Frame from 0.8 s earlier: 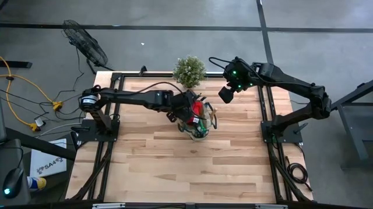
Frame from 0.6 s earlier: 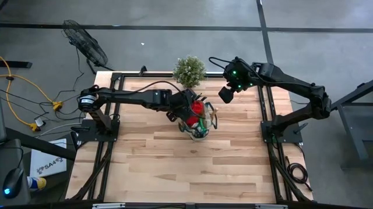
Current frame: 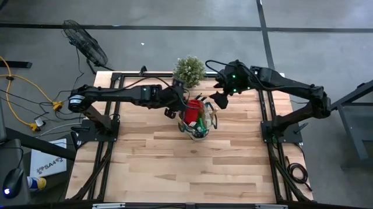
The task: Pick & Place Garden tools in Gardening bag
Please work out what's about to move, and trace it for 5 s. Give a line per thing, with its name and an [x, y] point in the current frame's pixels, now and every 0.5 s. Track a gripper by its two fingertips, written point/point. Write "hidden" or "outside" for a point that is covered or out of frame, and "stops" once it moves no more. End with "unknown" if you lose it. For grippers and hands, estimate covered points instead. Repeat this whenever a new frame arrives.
robot's left gripper: [187, 92]/[184, 101] [176, 90]/[176, 91] [168, 92]/[168, 92] [160, 95]/[160, 95] [158, 93]/[158, 93] [157, 99]/[157, 99] [162, 108]/[162, 108] [156, 109]/[156, 109] [148, 108]/[148, 108] [147, 108]/[147, 108] [149, 113]/[149, 113]
robot's right gripper: [210, 97]/[214, 88] [201, 100]/[202, 99] [187, 104]/[187, 104] [193, 110]/[193, 110] [197, 105]/[197, 105] [222, 102]/[222, 102] [227, 109]/[227, 109] [231, 110]/[231, 110] [239, 108]/[239, 108] [235, 110]/[235, 110] [234, 112]/[234, 112]

